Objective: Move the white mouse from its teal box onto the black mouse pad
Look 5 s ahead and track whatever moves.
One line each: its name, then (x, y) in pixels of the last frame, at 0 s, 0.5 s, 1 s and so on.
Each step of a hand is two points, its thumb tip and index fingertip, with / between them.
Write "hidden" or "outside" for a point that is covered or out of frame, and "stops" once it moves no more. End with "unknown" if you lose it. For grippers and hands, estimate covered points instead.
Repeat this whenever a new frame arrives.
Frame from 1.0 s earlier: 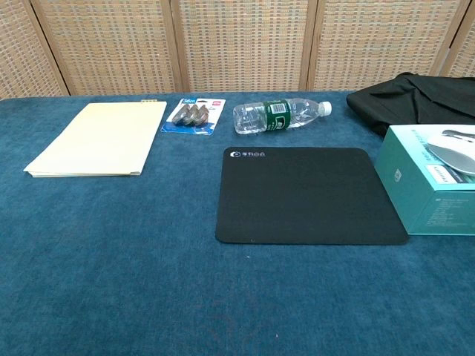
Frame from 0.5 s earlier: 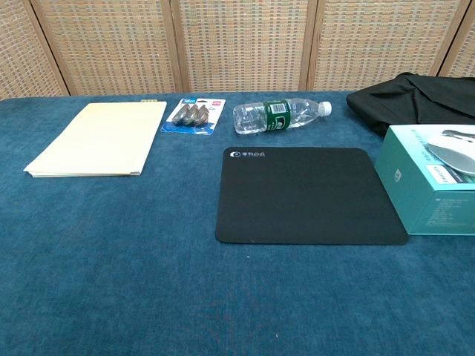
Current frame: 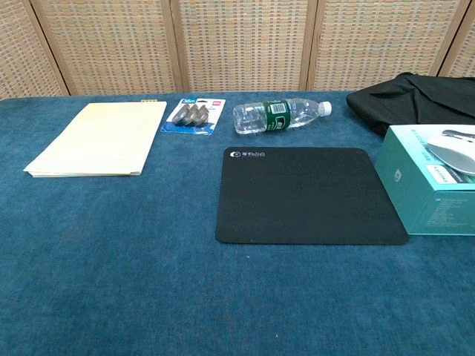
white computer mouse: (456, 152) (456, 152) (435, 145) (419, 137) (419, 137) (419, 137) (412, 129) (368, 129) (297, 158) (296, 184) (303, 189)
silver five-fingered robot hand: outside outside (457, 165)/(427, 86) (417, 154)/(384, 79) (440, 144)/(384, 83) (440, 148)/(384, 107) (421, 149)/(380, 116) (378, 151)/(344, 122) (316, 179)/(274, 160) (317, 195)/(276, 188) (329, 195)/(283, 195)

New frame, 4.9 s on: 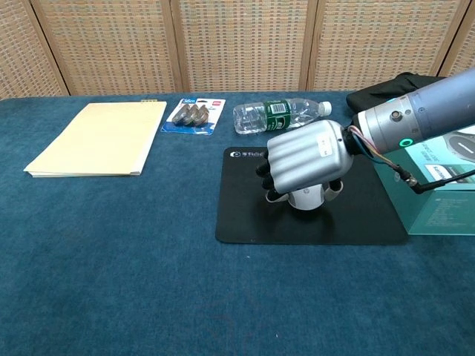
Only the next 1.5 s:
white computer mouse: (305, 189) (295, 188) stops
silver five-fingered robot hand: (327, 197)/(286, 197) (347, 177)/(287, 173) (396, 136)/(337, 111) outside

